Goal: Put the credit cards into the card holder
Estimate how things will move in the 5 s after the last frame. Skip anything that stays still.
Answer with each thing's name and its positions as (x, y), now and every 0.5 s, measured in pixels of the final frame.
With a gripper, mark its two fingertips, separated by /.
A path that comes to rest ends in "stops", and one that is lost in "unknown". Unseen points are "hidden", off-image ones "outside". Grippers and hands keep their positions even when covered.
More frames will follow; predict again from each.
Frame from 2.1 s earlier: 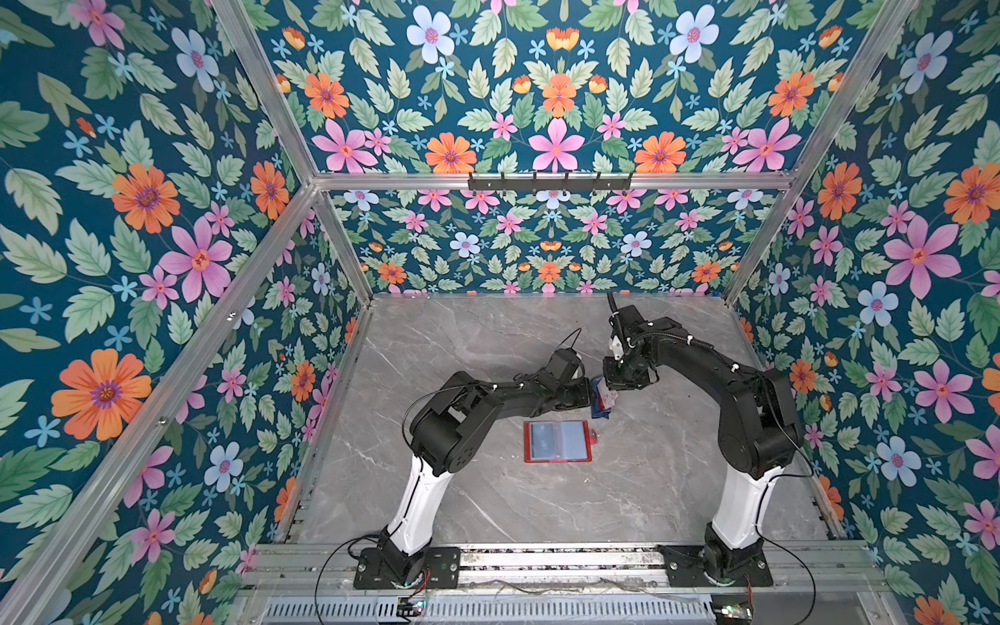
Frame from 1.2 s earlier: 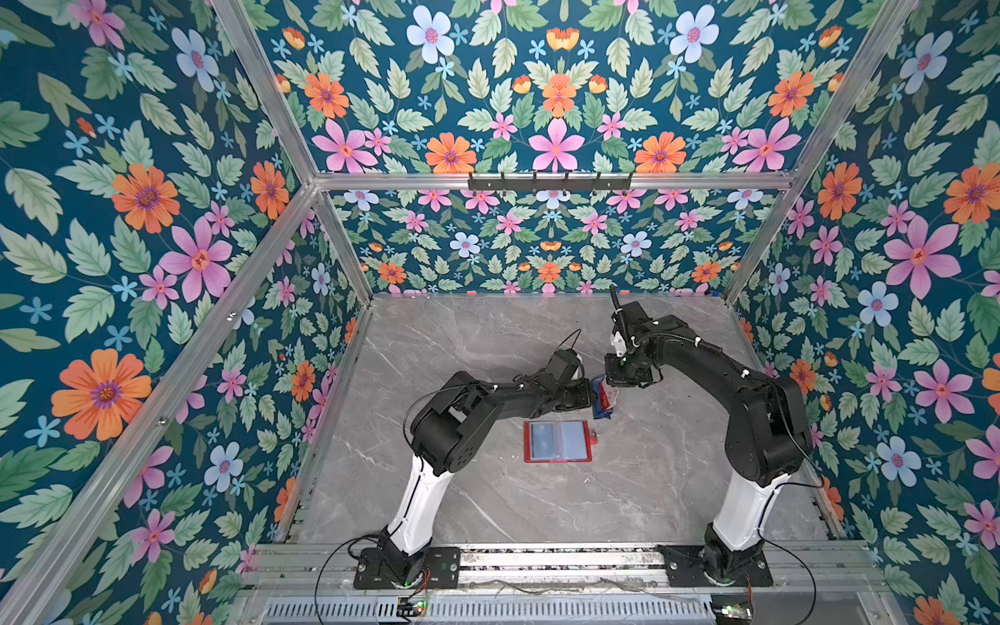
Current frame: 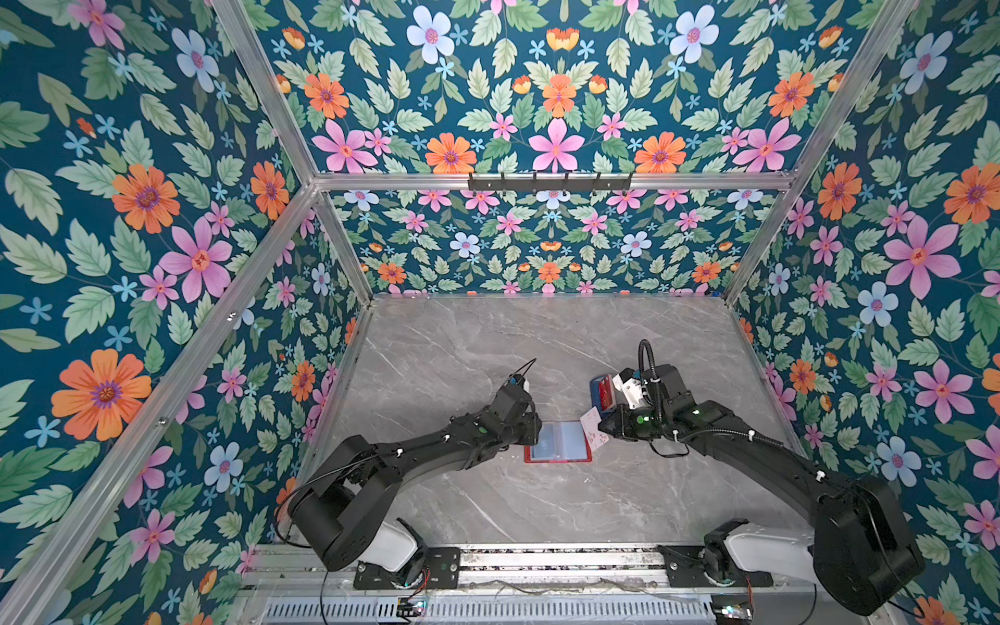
pale pink credit card: (594, 428) (576, 437) (570, 439) (569, 440) (570, 438) (570, 440) (569, 437) stops
robot's left gripper: (526, 424)/(540, 424) (517, 442)/(529, 441) (525, 441)/(533, 441) stops
robot's right gripper: (598, 427)/(598, 427) (582, 437)/(582, 437) (575, 438)/(575, 438) (573, 439)/(573, 439) (576, 435)/(576, 435) (575, 441)/(575, 441) (571, 440)/(571, 440) (569, 436)/(569, 436) (567, 433)/(567, 433) (564, 438)/(570, 440) (566, 437)/(580, 437)

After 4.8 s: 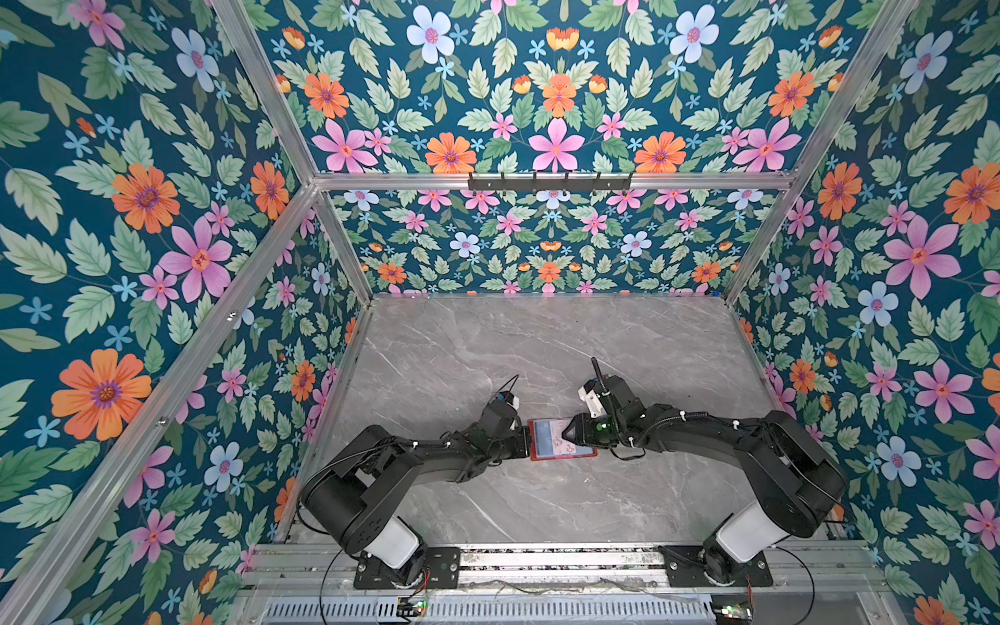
pale pink credit card: (562, 436) (562, 436) (559, 436) (555, 437) (551, 438) stops

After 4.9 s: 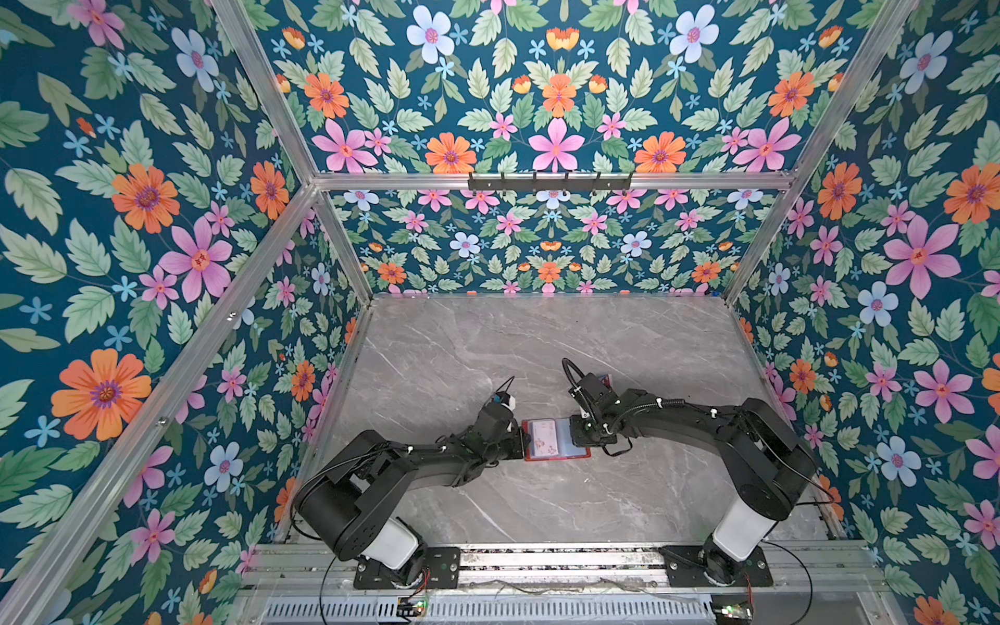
robot's left gripper: (526, 440)/(530, 440) (529, 437)/(529, 437) (522, 437)/(522, 437) (520, 437)/(520, 437) (519, 438)/(519, 438) (519, 436)/(519, 436) (527, 432)/(532, 432) (546, 433)/(562, 436) (553, 440)/(567, 443) (558, 445)/(560, 445) (558, 445)/(559, 445)
robot's right gripper: (575, 440)/(582, 440) (577, 441)/(586, 440) (580, 436)/(596, 436) (584, 439)/(601, 438) (586, 441)/(603, 441) (589, 443)/(595, 443) (586, 444)/(587, 444) (586, 444)/(587, 444) (586, 442)/(586, 442) (581, 440)/(582, 440) (566, 439)/(571, 440)

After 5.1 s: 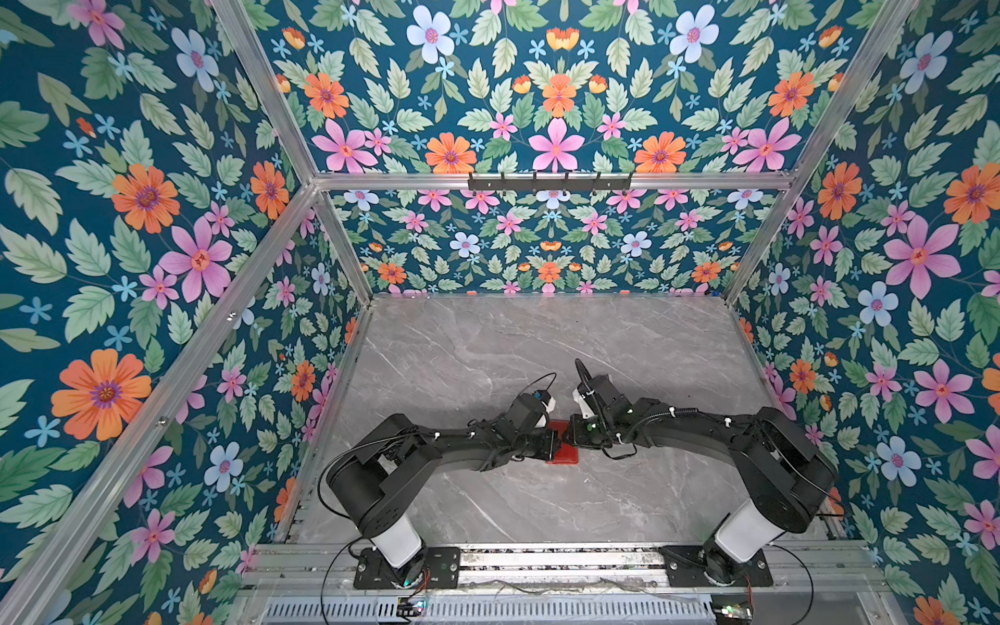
robot's right gripper: (563, 439)/(570, 440) (562, 430)/(575, 432) (581, 435)/(591, 436) (575, 438)/(584, 440) (573, 438)/(583, 439) (573, 438)/(582, 439) (572, 438)/(584, 439) (570, 433)/(583, 435) (565, 432)/(569, 432) stops

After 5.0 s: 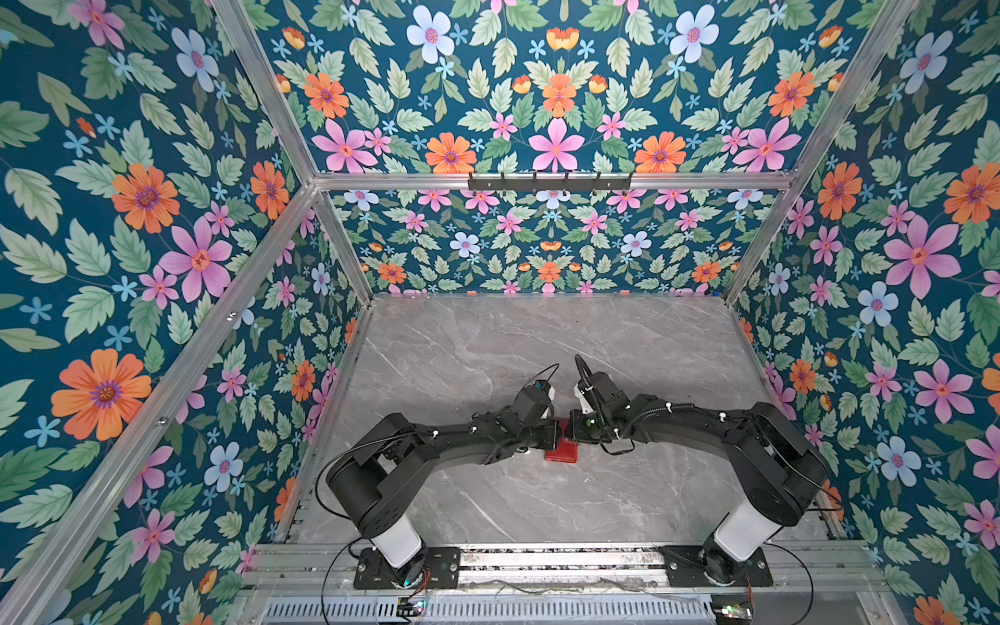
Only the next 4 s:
robot's left gripper: (556, 432)/(560, 433) (553, 427)/(559, 428) (516, 406)/(529, 408) (449, 381)/(467, 380) (392, 377)/(414, 371) (377, 387)/(415, 377) (394, 383)/(432, 378) stops
robot's right gripper: (565, 433)/(570, 434) (569, 429)/(576, 430) (597, 414)/(607, 414) (659, 384)/(673, 386) (699, 384)/(716, 389) (691, 387)/(714, 393) (696, 385)/(720, 393) (682, 386)/(709, 393) (674, 382)/(710, 389)

